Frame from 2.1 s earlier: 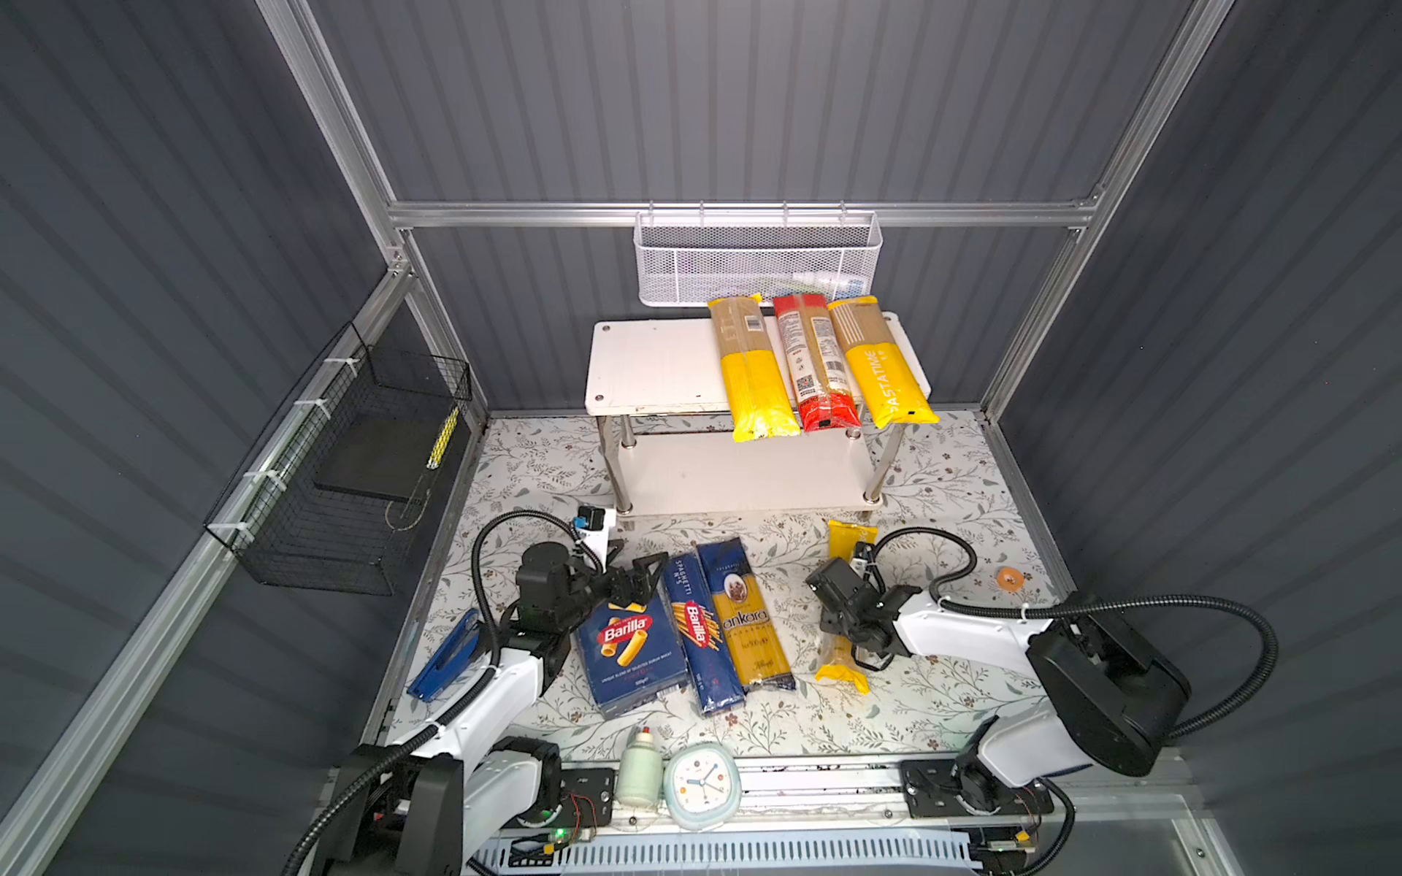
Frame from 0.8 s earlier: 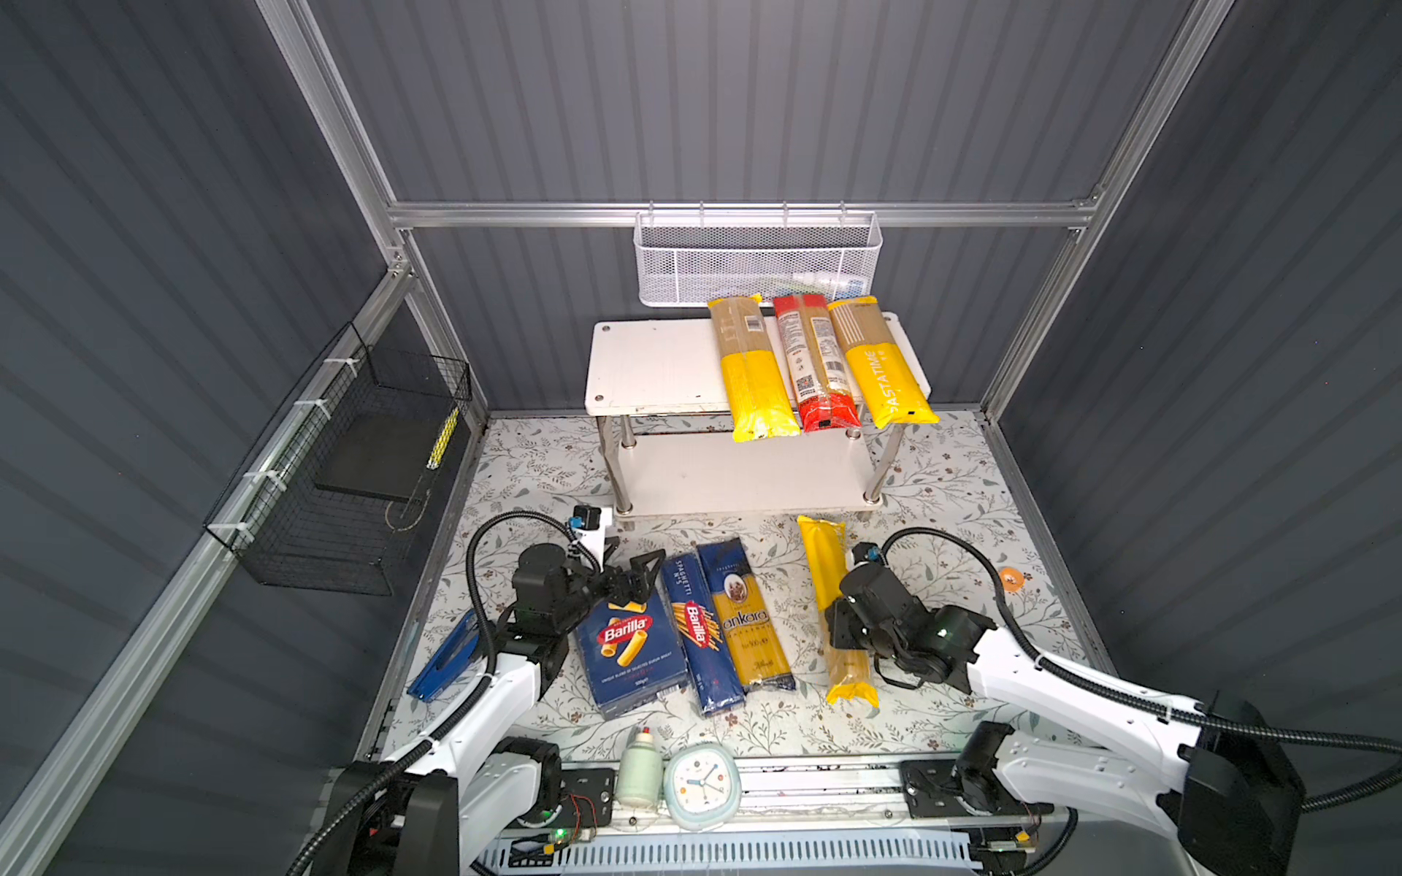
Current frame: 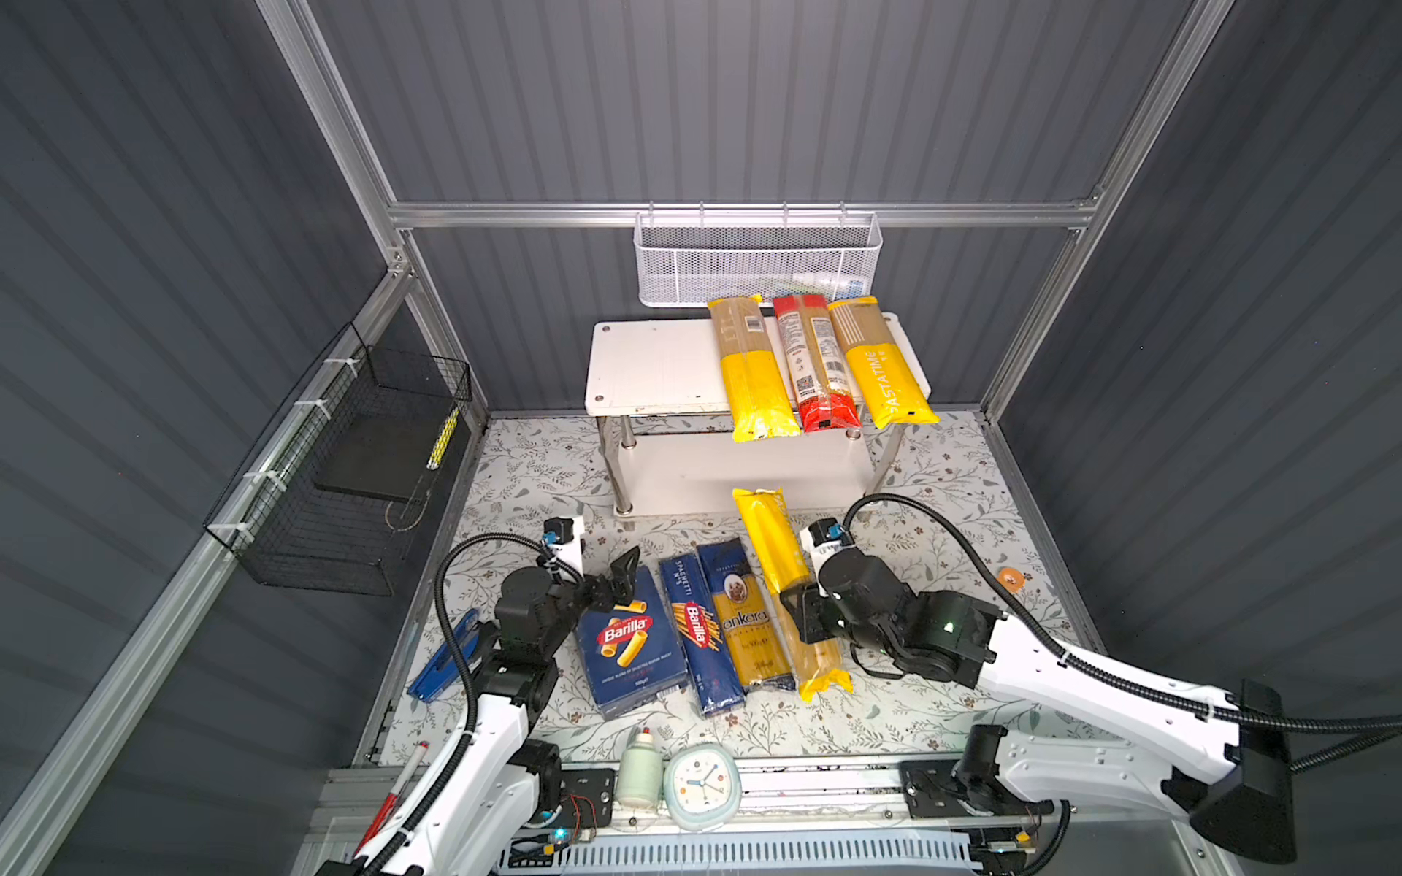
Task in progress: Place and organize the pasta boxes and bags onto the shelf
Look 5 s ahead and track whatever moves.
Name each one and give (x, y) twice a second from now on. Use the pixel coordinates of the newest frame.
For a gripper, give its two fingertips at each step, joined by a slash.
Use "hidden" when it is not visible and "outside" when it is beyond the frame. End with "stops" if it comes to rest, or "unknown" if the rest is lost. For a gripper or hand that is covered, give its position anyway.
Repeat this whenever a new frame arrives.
yellow spaghetti bag: (791, 593) (752, 577) (725, 535) (708, 479) (701, 420) (683, 380) (681, 358) (683, 348) (688, 342) stops
robot's right gripper: (782, 596)/(796, 593) (744, 582)/(758, 576) (709, 544)/(724, 537) (702, 488)/(717, 482) (683, 428)/(699, 424) (675, 392)/(690, 390) (672, 370)/(686, 368) (673, 361)/(688, 359) (680, 352)/(695, 351) stops

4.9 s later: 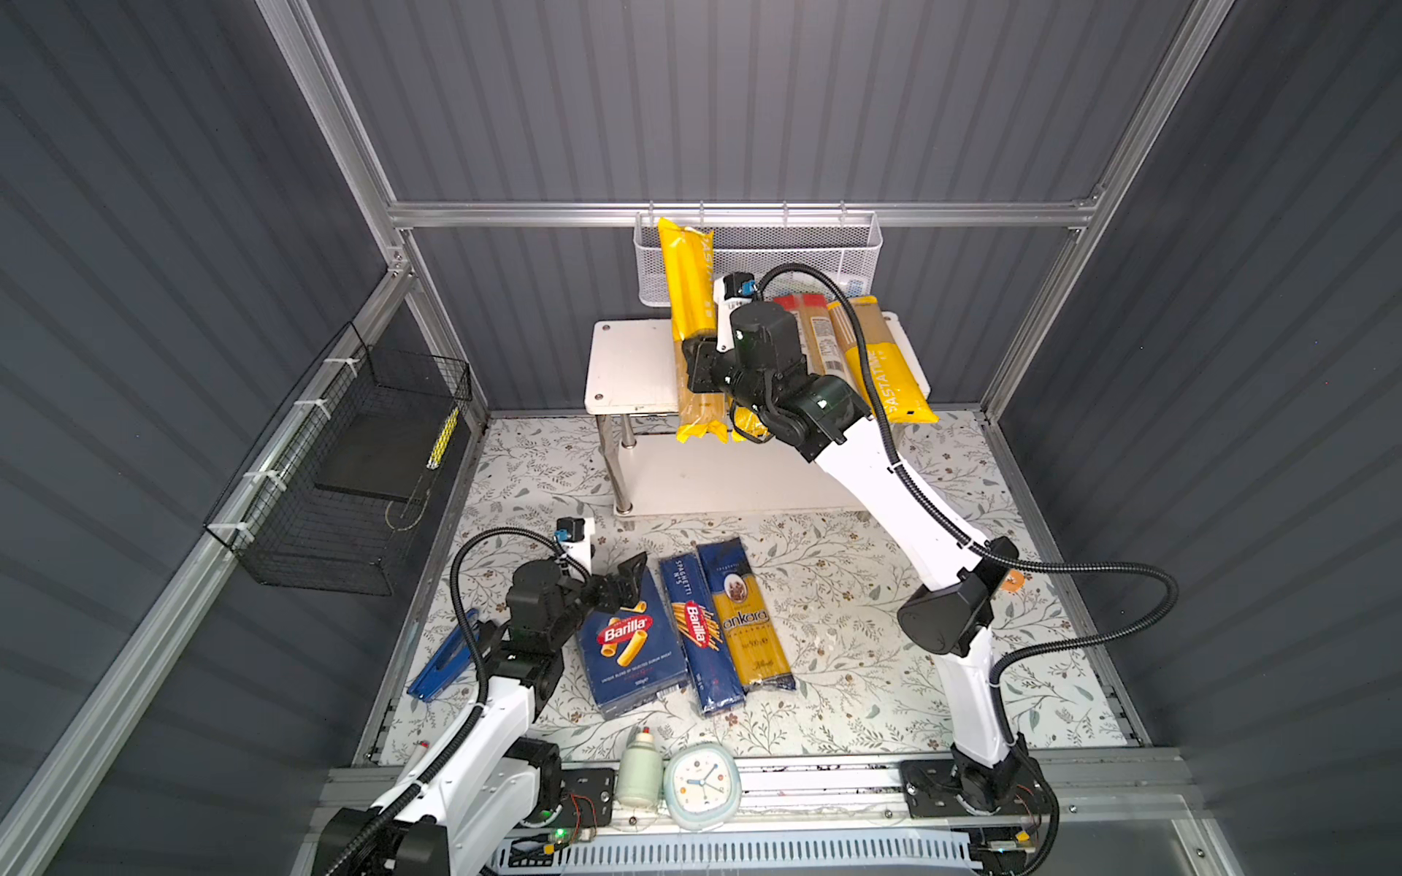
yellow spaghetti bag: (694, 331) (693, 351) (686, 366) stops
robot's right gripper: (683, 345)/(698, 345) (683, 336)/(706, 338) (677, 329)/(703, 327) (710, 423)/(729, 414) (691, 444)/(704, 438) (677, 427)/(689, 422) (674, 428)/(687, 422) (754, 497)/(780, 482) (775, 598)/(806, 581) (746, 620)/(785, 601) (732, 639)/(777, 618)

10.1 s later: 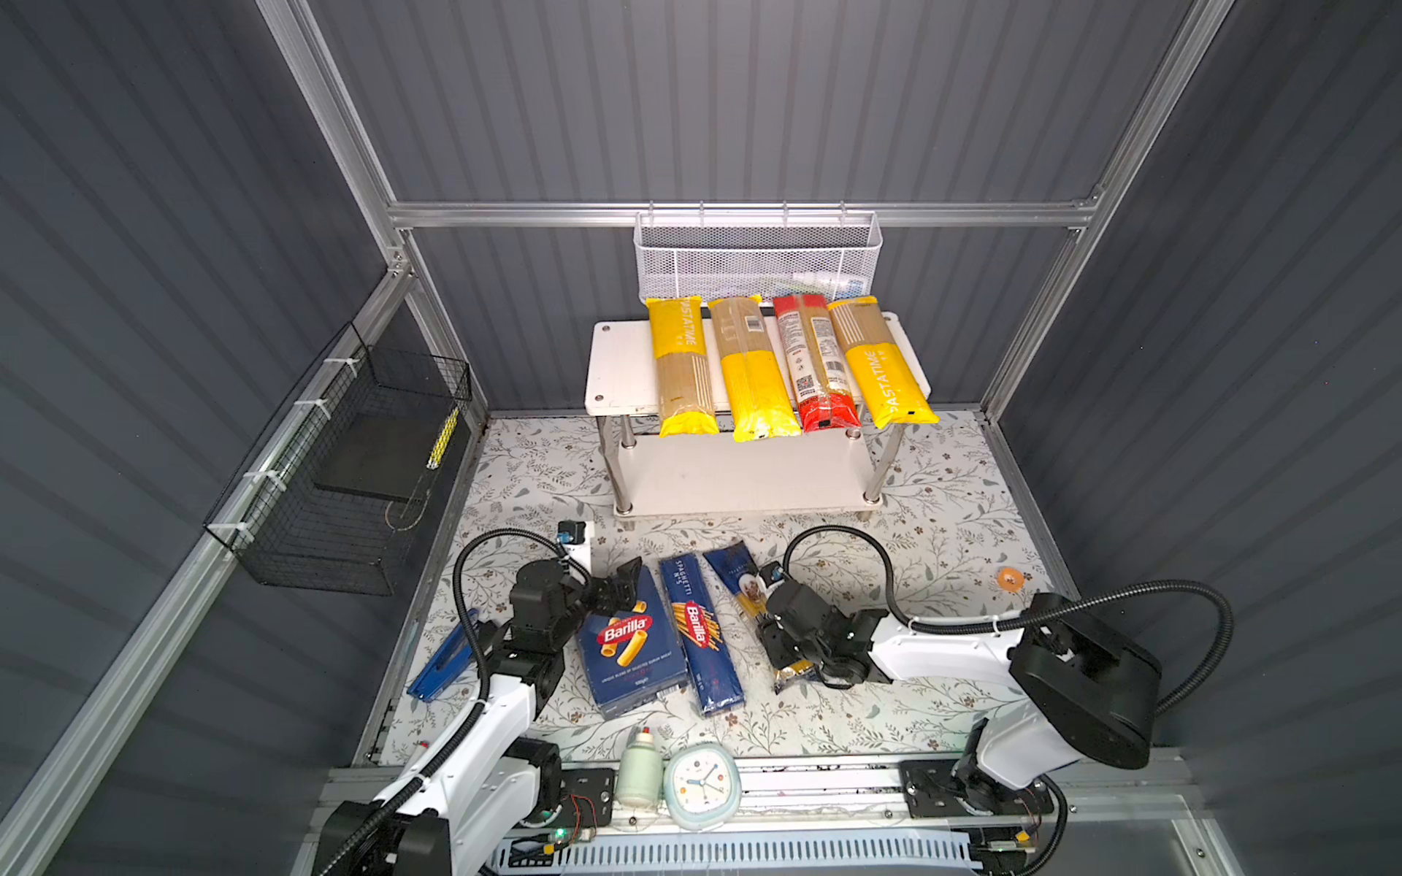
blue and yellow spaghetti bag: (765, 615) (771, 615) (779, 615) (792, 612) (814, 602) (834, 583) (844, 563) (836, 534) (835, 508) (835, 493) (835, 480)
robot's left gripper: (588, 554)/(639, 561) (588, 554)/(639, 560) (588, 553)/(639, 560) (588, 553)/(639, 560) (605, 549)/(652, 562) (618, 552)/(662, 567) stops
robot's right gripper: (759, 635)/(780, 624) (767, 632)/(784, 626) (779, 631)/(794, 626) (786, 626)/(801, 622) (812, 614)/(826, 612) (834, 605)/(849, 603) (842, 579)/(857, 578) (834, 548)/(848, 547) (831, 522)/(845, 521) (830, 510)/(844, 509) (828, 495)/(842, 494)

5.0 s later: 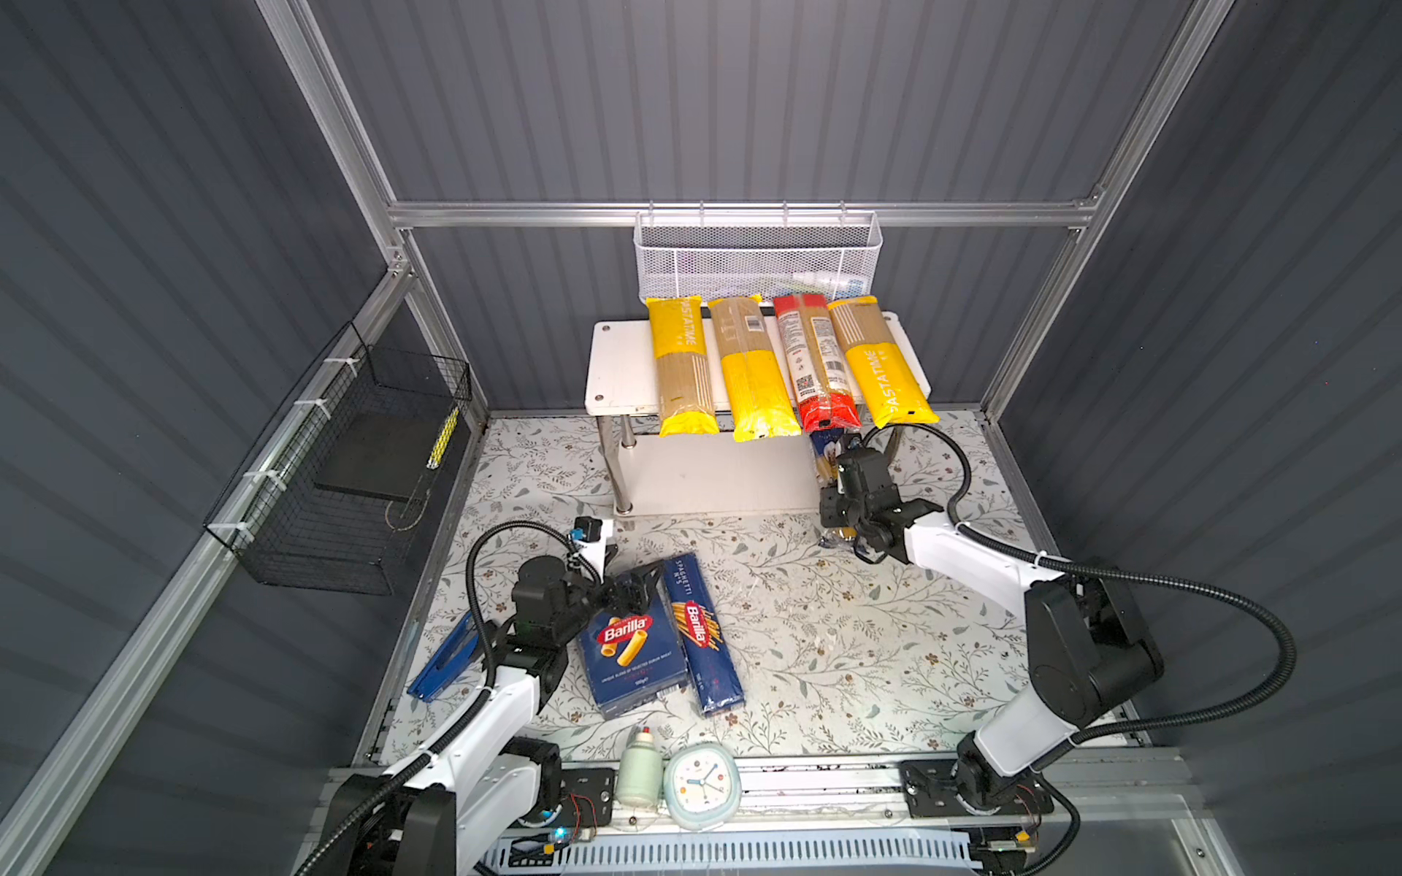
robot's left gripper: (618, 548)/(662, 563) (616, 547)/(661, 562) (606, 546)/(654, 559) (600, 547)/(649, 559) (600, 547)/(649, 559) (598, 548)/(648, 560) (597, 549)/(647, 559) (597, 550)/(647, 560) (597, 550)/(647, 560) (585, 550)/(637, 555) (575, 524)/(629, 521)
robot's right gripper: (828, 495)/(842, 494) (831, 492)/(845, 491) (830, 487)/(844, 487) (828, 484)/(847, 484) (832, 480)/(862, 483) (834, 533)/(864, 537) (816, 542)/(844, 545) (813, 527)/(841, 531) (822, 520)/(851, 525) (810, 587)/(842, 584) (763, 637)/(796, 624)

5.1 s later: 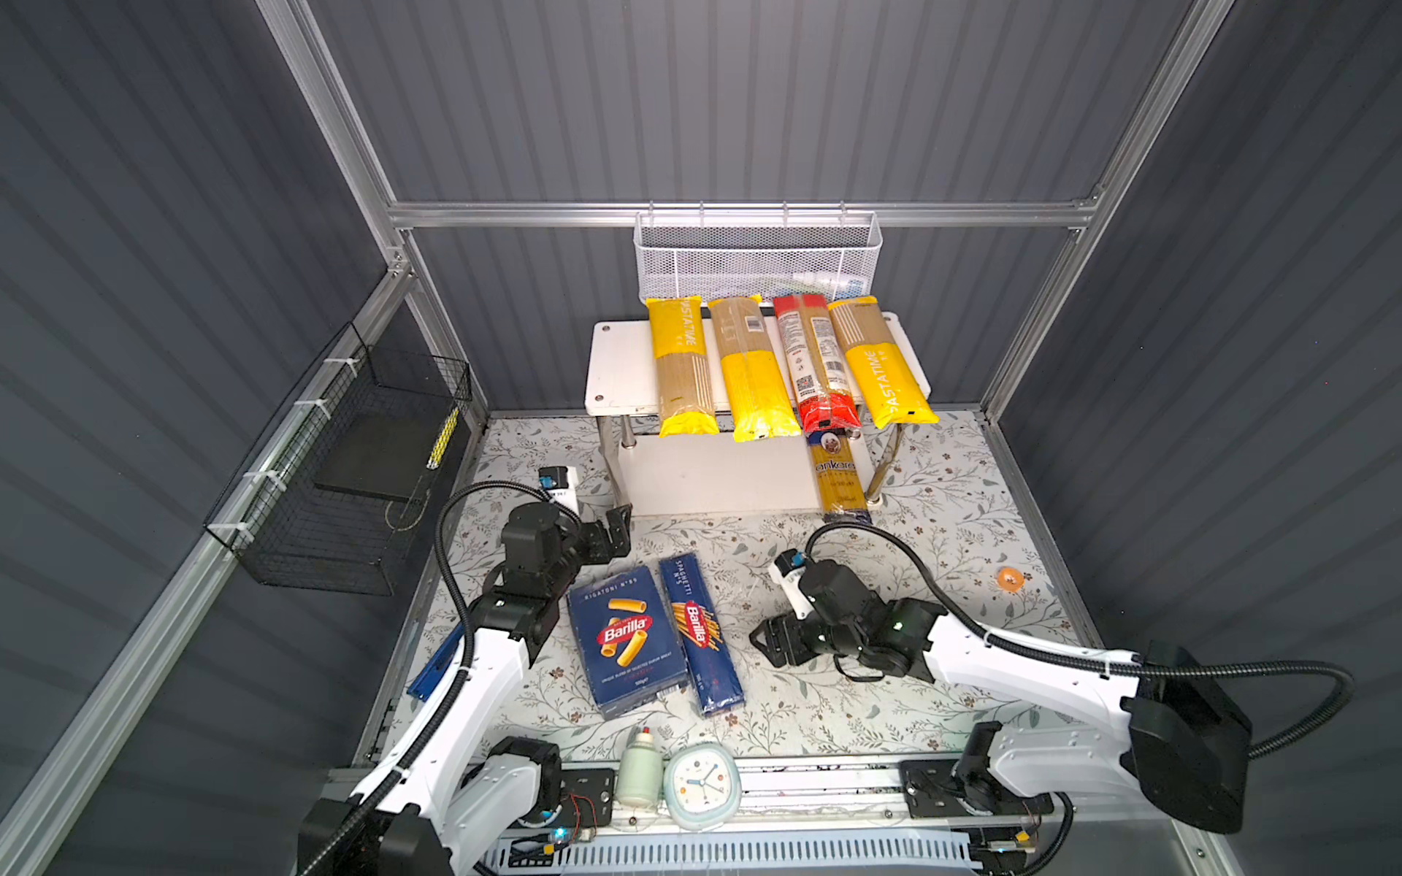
narrow blue Barilla spaghetti box: (701, 633) (701, 633) (701, 633) (701, 633) (701, 633) (704, 633) (713, 633) (727, 633) stops
robot's left gripper: (574, 514)/(628, 510) (572, 545)/(629, 544) (575, 561)/(631, 558) (574, 562)/(628, 556) (572, 566)/(626, 559) (574, 559)/(627, 553) (572, 568)/(626, 562) stops
robot's right gripper: (751, 639)/(785, 624) (691, 643)/(730, 622) (688, 623)/(729, 605) (693, 625)/(734, 606) (687, 631)/(727, 610) (683, 632)/(724, 610) (705, 634)/(745, 614) (719, 649)/(757, 621) (723, 665)/(763, 634) (713, 672)/(753, 641) (715, 663)/(752, 639)

